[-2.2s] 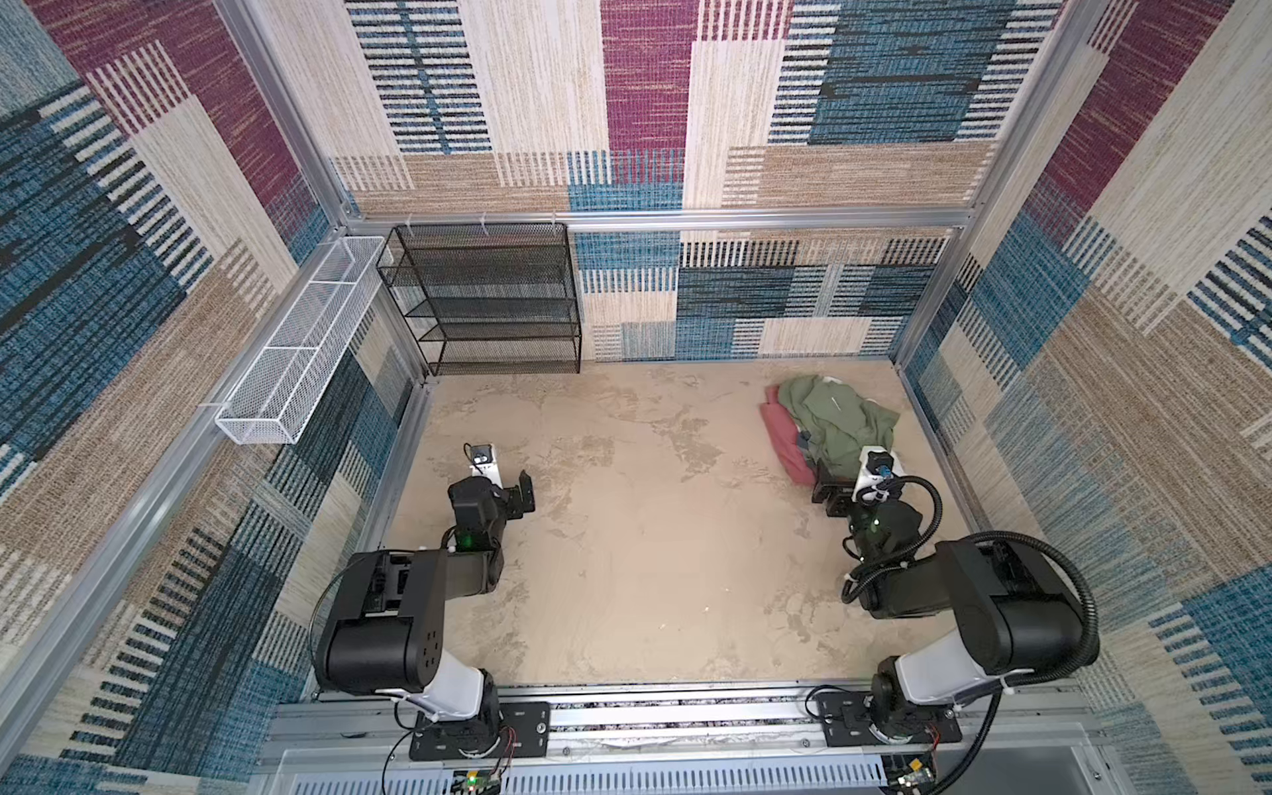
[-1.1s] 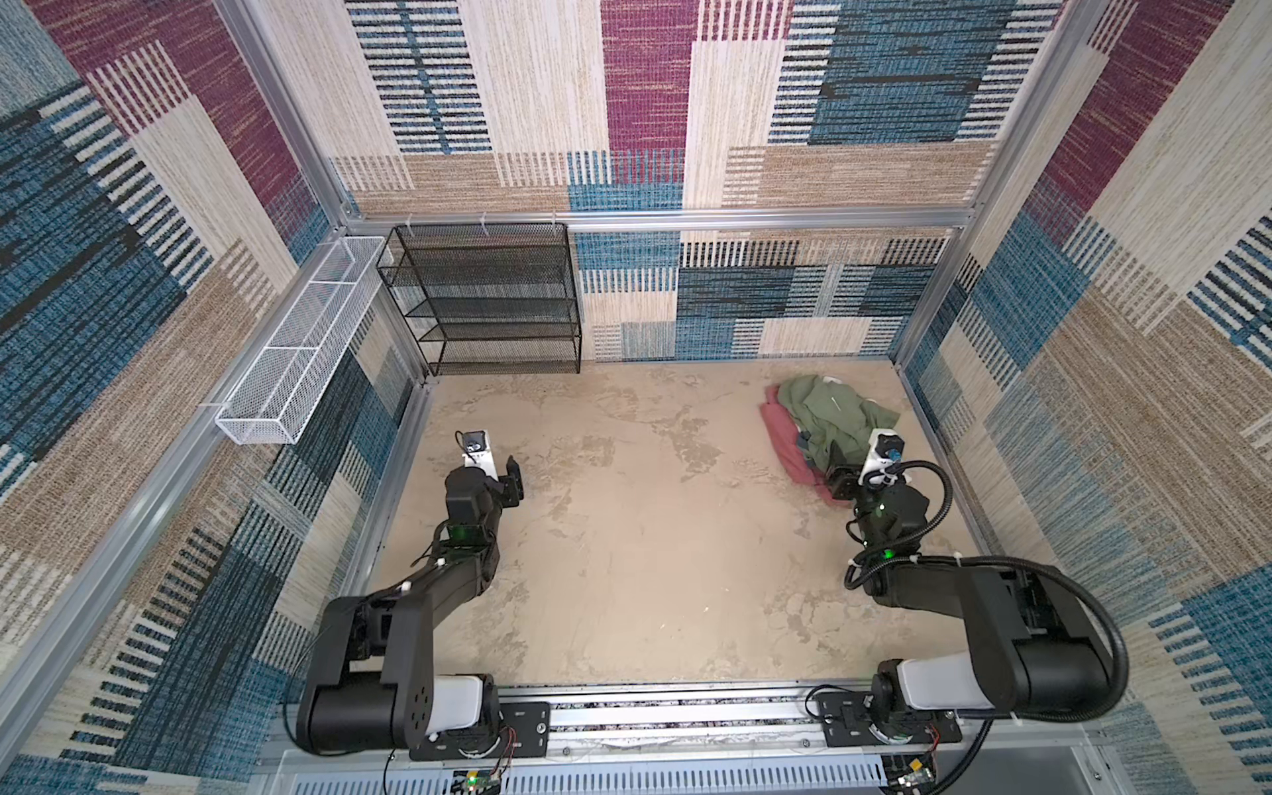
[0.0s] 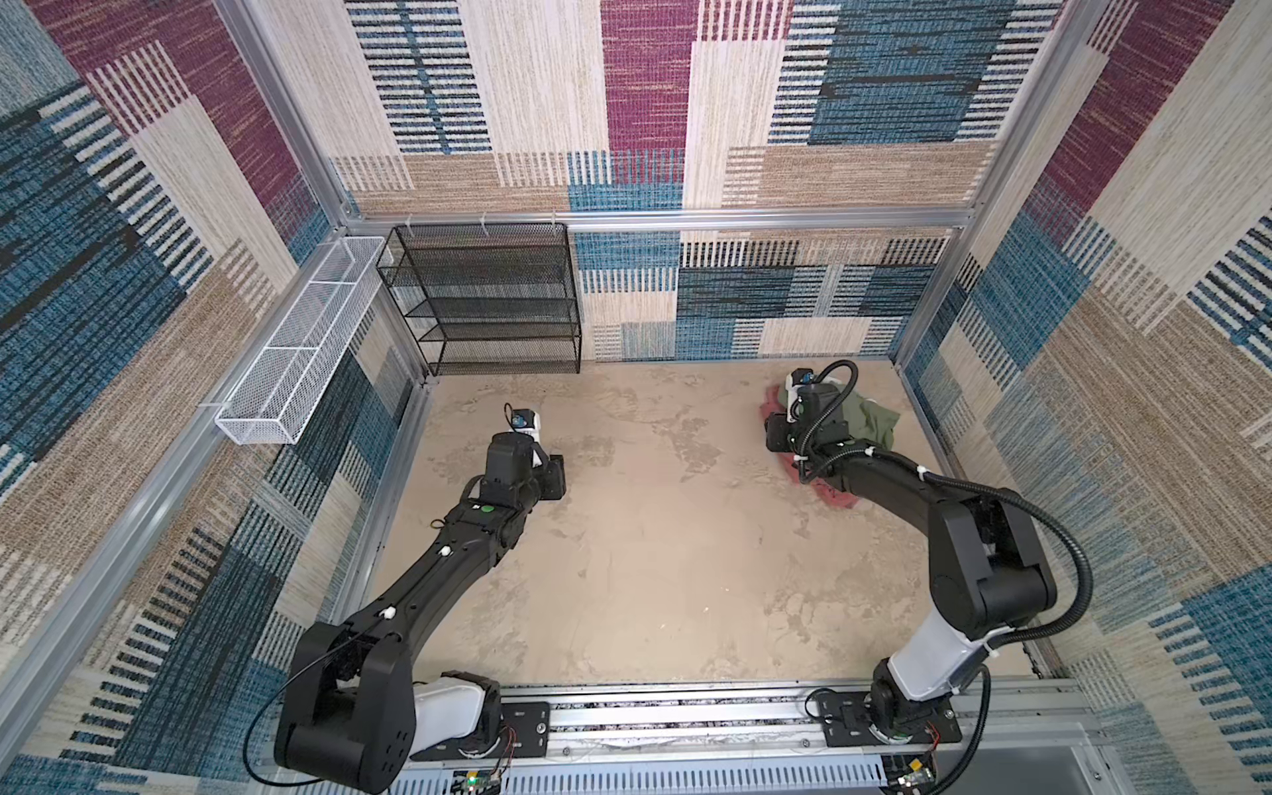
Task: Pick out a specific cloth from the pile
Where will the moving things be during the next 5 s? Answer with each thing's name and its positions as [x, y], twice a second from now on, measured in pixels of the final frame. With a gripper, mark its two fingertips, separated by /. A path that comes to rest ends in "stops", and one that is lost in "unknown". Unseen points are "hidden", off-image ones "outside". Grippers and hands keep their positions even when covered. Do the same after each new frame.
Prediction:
red cloth with dark trim: [805, 445] [805, 445] [805, 445] [805, 445] [806, 445] [807, 444] [807, 429] [803, 413] [782, 401] [760, 391] [757, 360]
olive green cloth: [839, 423] [839, 423] [839, 423] [839, 423] [842, 424] [845, 425] [849, 422] [851, 419] [847, 417] [833, 414] [808, 416]
white cloth: [857, 447] [857, 447] [857, 447] [857, 447] [857, 447] [857, 448] [862, 457] [859, 459] [855, 460] [837, 460] [802, 459]
robot's left gripper: [533, 461]/[562, 460] [535, 464]/[564, 463] [534, 464]/[563, 463] [534, 466]/[563, 465] [534, 466]/[563, 465] [533, 459]/[562, 459] [537, 448]/[566, 446] [540, 442]/[568, 440] [538, 435]/[566, 433] [527, 428]/[557, 425] [525, 432]/[555, 429]
robot's right gripper: [766, 422]/[788, 423] [767, 425]/[785, 426] [772, 428]/[787, 427] [783, 427]/[785, 427] [788, 409]/[790, 409] [791, 394]/[792, 394] [800, 358]/[802, 358] [811, 321]/[812, 321] [806, 286]/[807, 286] [770, 246]/[771, 246] [792, 209]/[793, 209]

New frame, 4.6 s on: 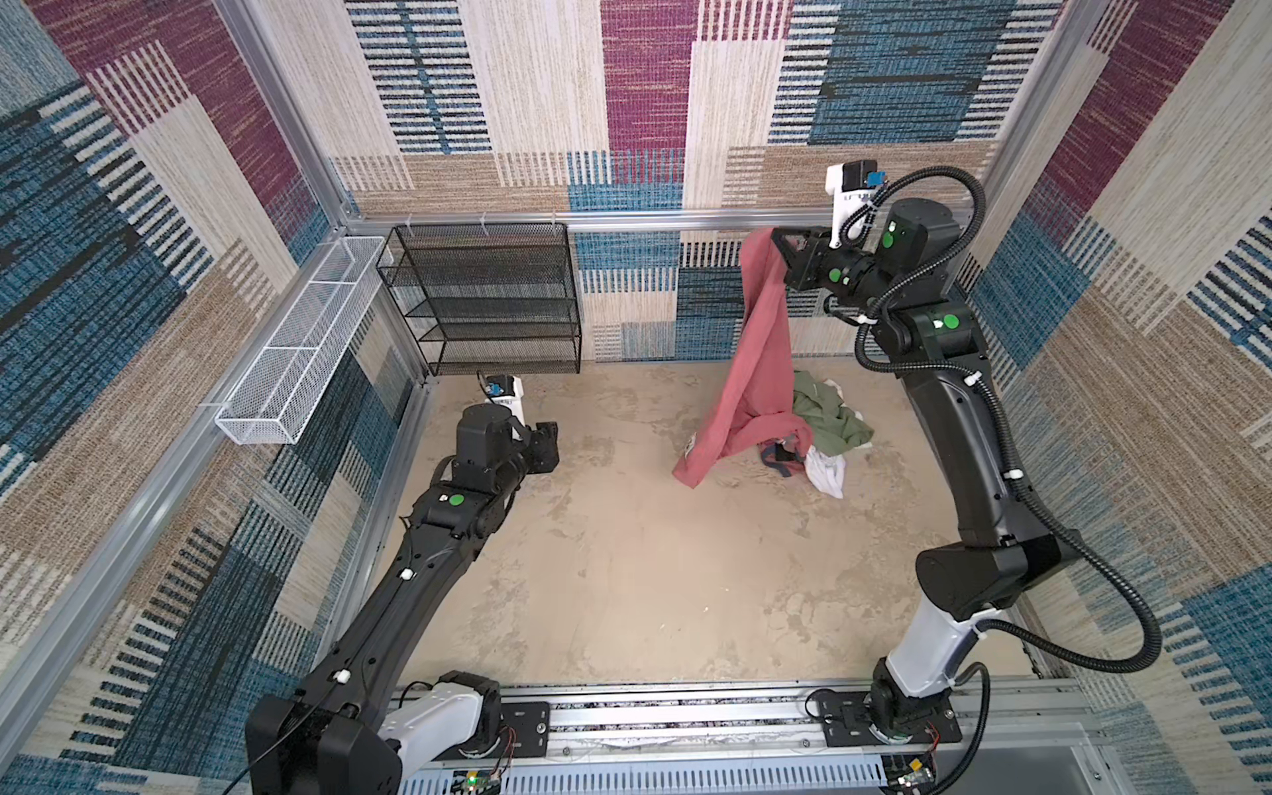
red cloth with dark trim: [753, 384] [758, 354] [787, 351] [792, 357] [737, 368] [656, 389] [600, 427] [566, 467] [555, 491] [557, 502] [560, 507]
olive green cloth: [825, 413] [803, 417] [799, 422] stops
white cloth: [823, 459] [796, 459] [804, 464] stops
robot's left gripper: [526, 429]/[556, 426] [525, 432]/[555, 429] [527, 431]/[557, 429] [526, 428]/[555, 426] [518, 425]/[547, 421] [498, 442]/[528, 438] [467, 474]/[500, 469] [451, 496]/[484, 490] [444, 520]/[477, 514] [449, 528]/[481, 523] [454, 530]/[485, 525]
robot's right gripper: [774, 232]/[775, 232] [802, 205]/[803, 205] [863, 187]/[865, 187] [862, 168]/[863, 168] [762, 188]/[763, 187] [654, 220]/[654, 220] [554, 275]/[555, 274] [507, 325]/[508, 325] [492, 357]/[493, 357] [489, 397]/[490, 397] [470, 444]/[474, 442]

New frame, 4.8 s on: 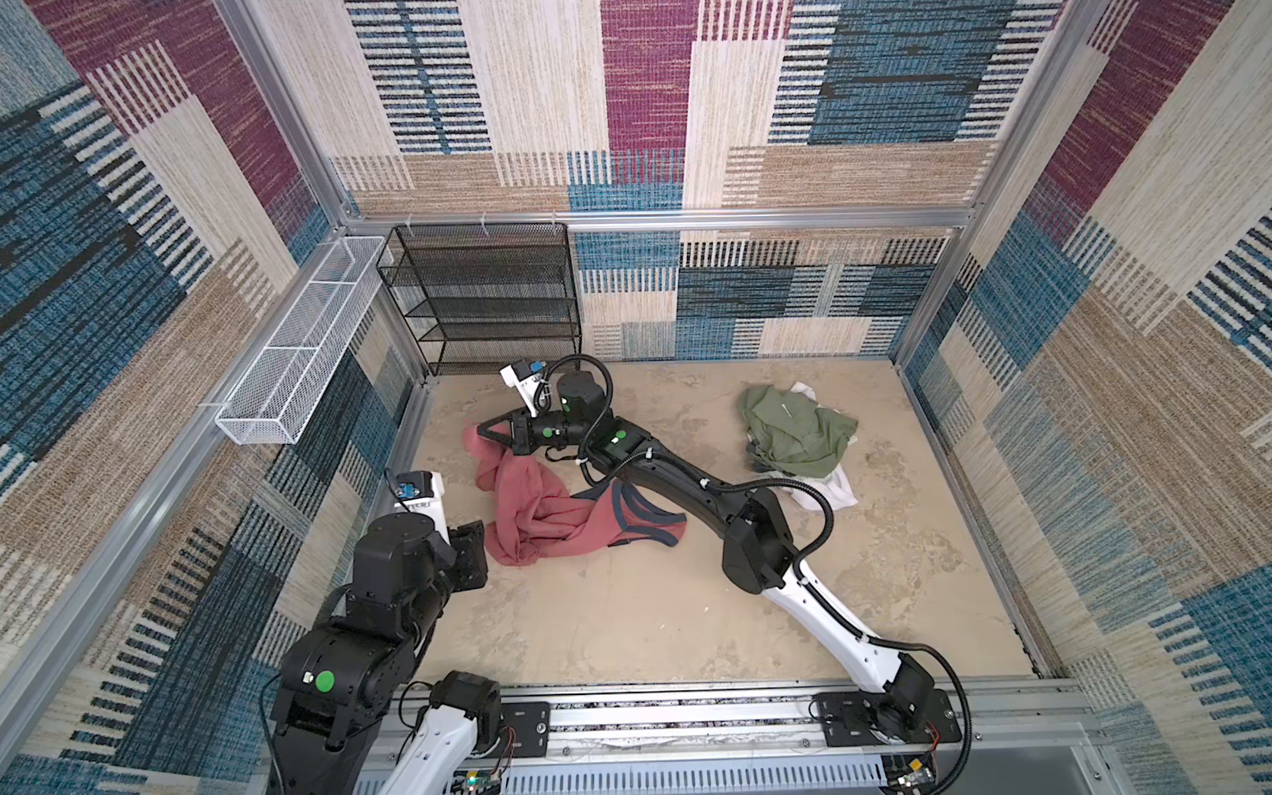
robot's left gripper: [451, 530]/[482, 525] [463, 526]/[494, 522] [515, 517]/[541, 515] [586, 512]/[612, 515] [641, 517]/[667, 524] [661, 521]/[687, 529] [664, 516]/[685, 523] [666, 514]/[668, 515] [660, 461]/[662, 461] [596, 419]/[598, 419] [541, 410]/[544, 410]
robot's right gripper: [478, 429]/[479, 429] [467, 448]/[480, 440] [537, 403]/[553, 394] [663, 425]/[684, 419] [725, 439]/[751, 435] [738, 447]/[765, 444] [738, 447]/[766, 445] [739, 437]/[767, 435] [733, 422]/[761, 420] [720, 402]/[747, 400] [711, 397]/[737, 395]

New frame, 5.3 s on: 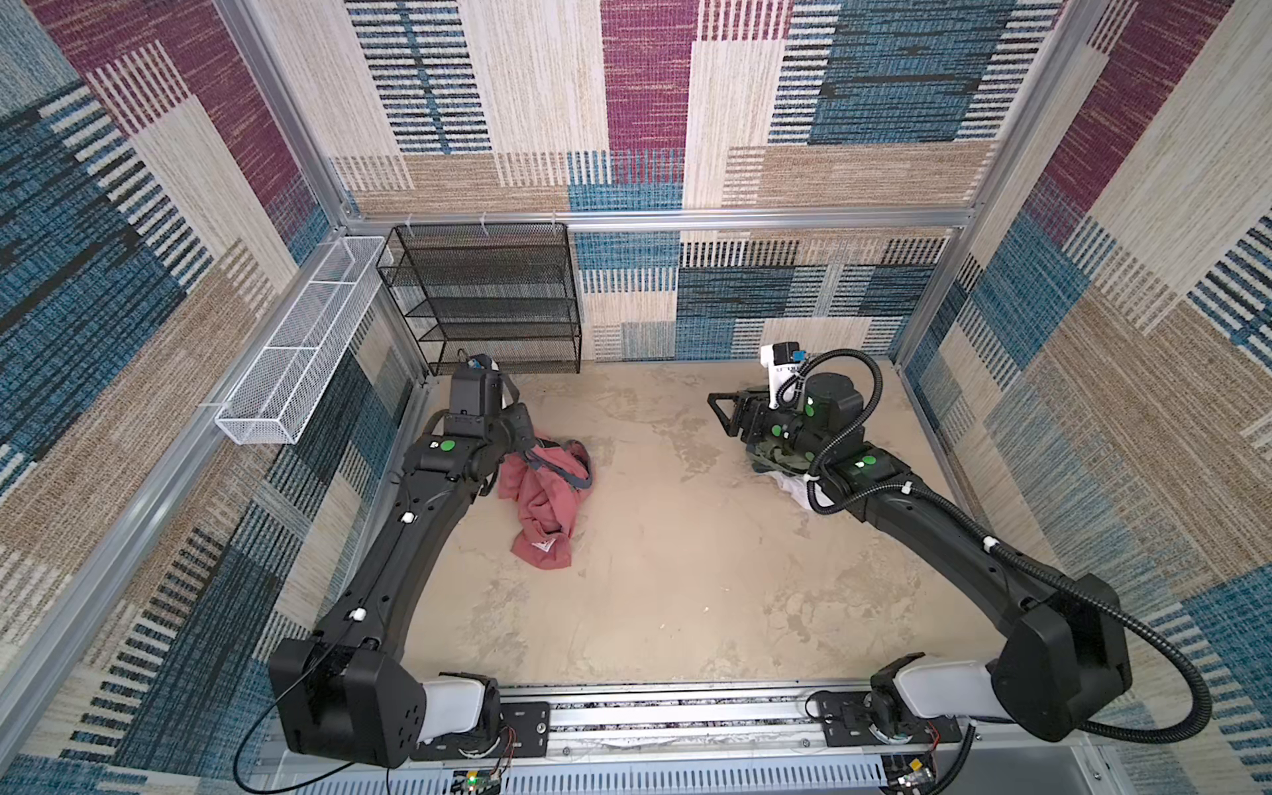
red cloth with dark trim: [545, 495] [541, 495] [541, 495] [541, 495] [541, 499] [531, 502] [508, 499] [489, 497] [482, 497] stops
robot's left gripper: [512, 422]/[514, 421] [484, 460]/[486, 459] [479, 483]/[496, 476] [500, 452]/[520, 445] [557, 479]/[573, 475] [543, 494]/[558, 491] [509, 489]/[523, 484] [487, 486]/[500, 479] [502, 457]/[518, 452] [498, 448]/[533, 442] [484, 480]/[520, 478]
robot's right gripper: [710, 397]/[736, 395] [705, 402]/[731, 400] [698, 400]/[722, 398] [705, 406]/[730, 404] [711, 414]/[737, 411] [709, 414]/[735, 412] [706, 407]/[732, 405] [703, 403]/[729, 402] [708, 402]/[742, 399] [788, 426]/[837, 430] [832, 476]/[885, 489]

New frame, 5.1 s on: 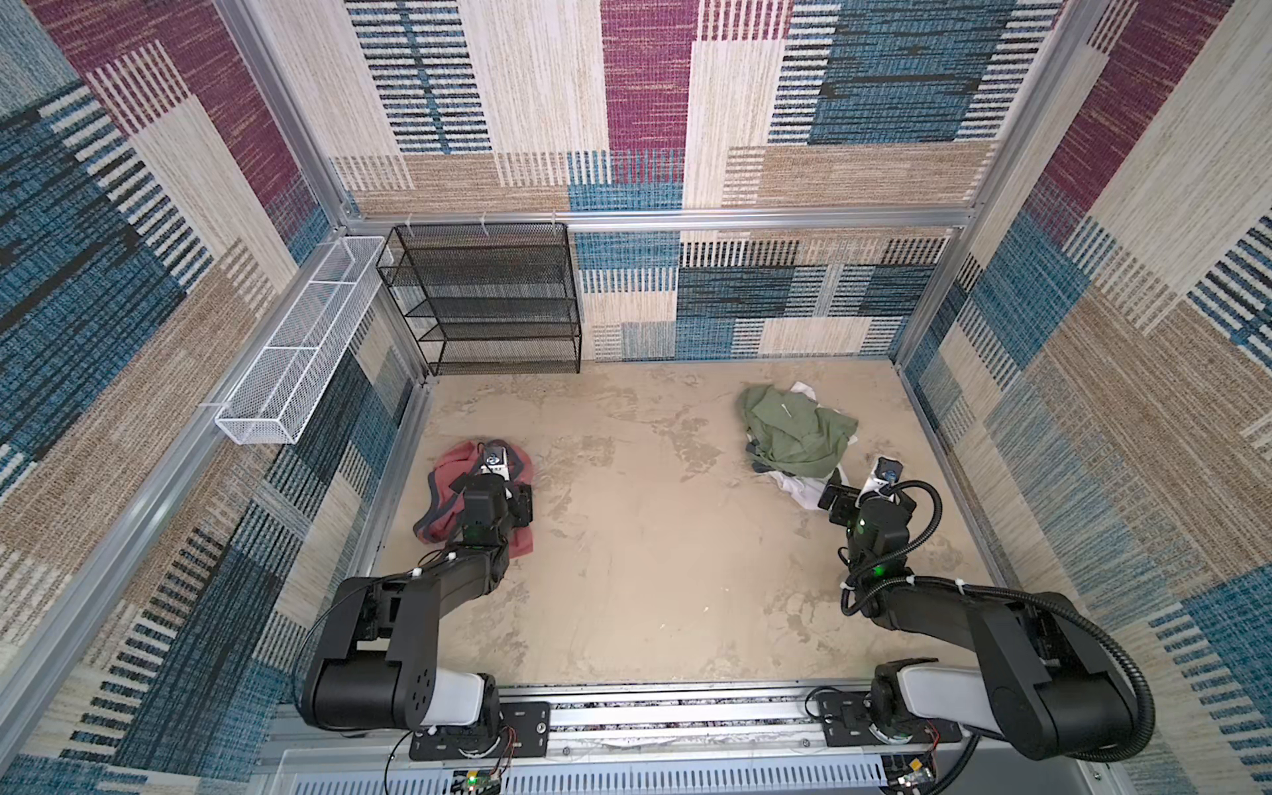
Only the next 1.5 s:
robot's right gripper: [836, 472]/[890, 486] [827, 464]/[882, 470] [823, 461]/[876, 463] [822, 461]/[874, 463]

